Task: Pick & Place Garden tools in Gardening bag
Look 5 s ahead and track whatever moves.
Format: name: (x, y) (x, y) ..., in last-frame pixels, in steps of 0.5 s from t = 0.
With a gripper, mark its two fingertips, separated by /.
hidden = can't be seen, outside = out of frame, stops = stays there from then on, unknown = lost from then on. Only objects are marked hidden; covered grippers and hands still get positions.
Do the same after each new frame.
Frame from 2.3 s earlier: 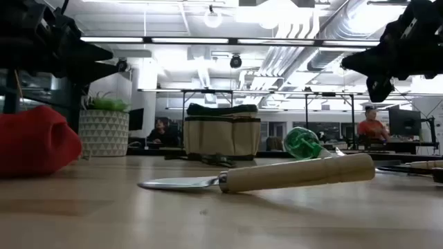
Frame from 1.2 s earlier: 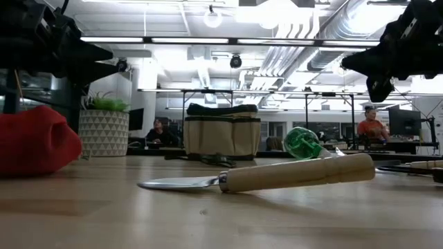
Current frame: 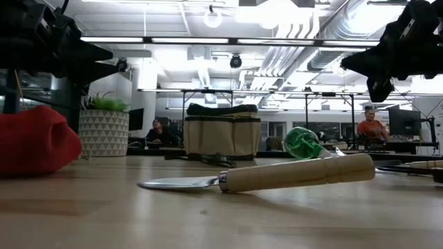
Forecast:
robot's left gripper: (118, 74)/(112, 62) (118, 71)/(112, 59) (122, 73)/(121, 61) (138, 67)/(139, 55) (166, 94)/(169, 90) (167, 119)/(164, 119) (168, 146)/(165, 148) (177, 154)/(174, 156) (170, 162)/(167, 163) (161, 166)/(161, 166) (155, 160)/(155, 160)

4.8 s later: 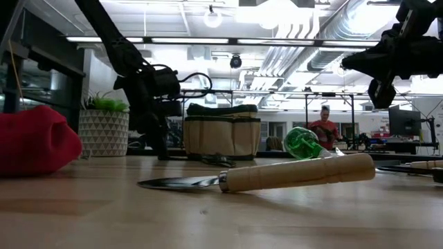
dark pruning shears with strap: (210, 160) (209, 159) (199, 150) (199, 132) (184, 121) (175, 112) (172, 102) (169, 92) (163, 93) (171, 94) (181, 96)
robot's left gripper: (158, 166)/(158, 166) (151, 144)/(151, 144) (155, 105)/(155, 105) (164, 69)/(164, 69) (169, 53)/(168, 53) (171, 39)/(171, 39) (170, 28)/(170, 28) (167, 26)/(167, 26) (164, 32)/(164, 32) (175, 34)/(175, 34) (183, 33)/(183, 33)

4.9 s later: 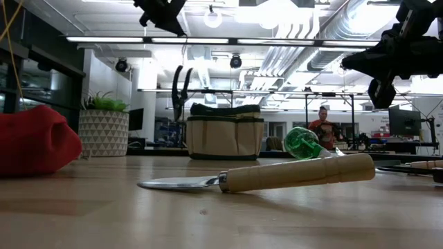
dark pruning shears with strap: (181, 95) (185, 93) (191, 88) (196, 83) (198, 78) (200, 77) (201, 78) (203, 80) (203, 88) stops
robot's left gripper: (182, 33)/(182, 33) (187, 30)/(187, 30) (191, 26)/(191, 26) (195, 22)/(195, 22) (198, 17)/(198, 17) (200, 14)/(200, 14) (204, 16)/(204, 16) (202, 21)/(202, 21) (200, 27)/(200, 27) stops

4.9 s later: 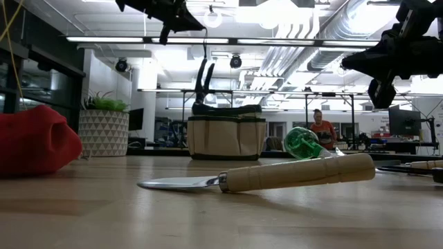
dark pruning shears with strap: (203, 89) (201, 92) (199, 96) (197, 100) (197, 104) (196, 109) (196, 104) (196, 110) (196, 114) (195, 118) (195, 120)
robot's left gripper: (202, 27)/(202, 27) (199, 32)/(199, 32) (194, 41)/(194, 41) (192, 34)/(192, 34) (190, 42)/(190, 42) (187, 50)/(187, 50) (188, 45)/(188, 45) (189, 50)/(189, 50) (189, 57)/(189, 57) (189, 57)/(189, 57) (189, 68)/(189, 68)

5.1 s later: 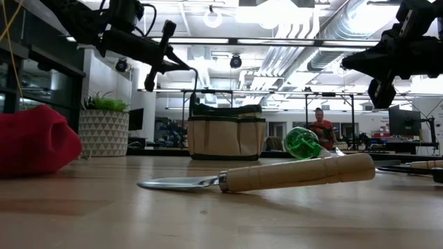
robot's left gripper: (191, 67)/(191, 67) (191, 68)/(192, 66) (187, 74)/(192, 62) (193, 61)/(194, 48) (168, 74)/(165, 62) (145, 71)/(138, 57) (136, 75)/(129, 63) (132, 71)/(125, 56) (127, 65)/(118, 51) (129, 69)/(124, 57) (128, 79)/(123, 67)

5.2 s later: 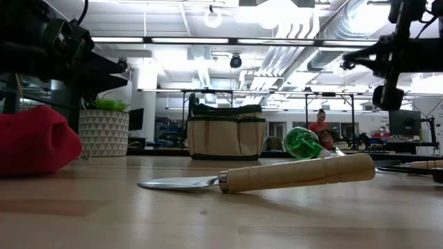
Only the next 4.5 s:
dark garden clippers: (413, 170) (413, 170) (413, 170) (413, 170) (413, 170) (414, 169) (414, 169) (414, 167) (410, 164) (406, 160)
robot's right gripper: (343, 58)/(343, 58) (346, 49)/(346, 50) (355, 54)/(355, 54) outside outside outside outside outside outside outside

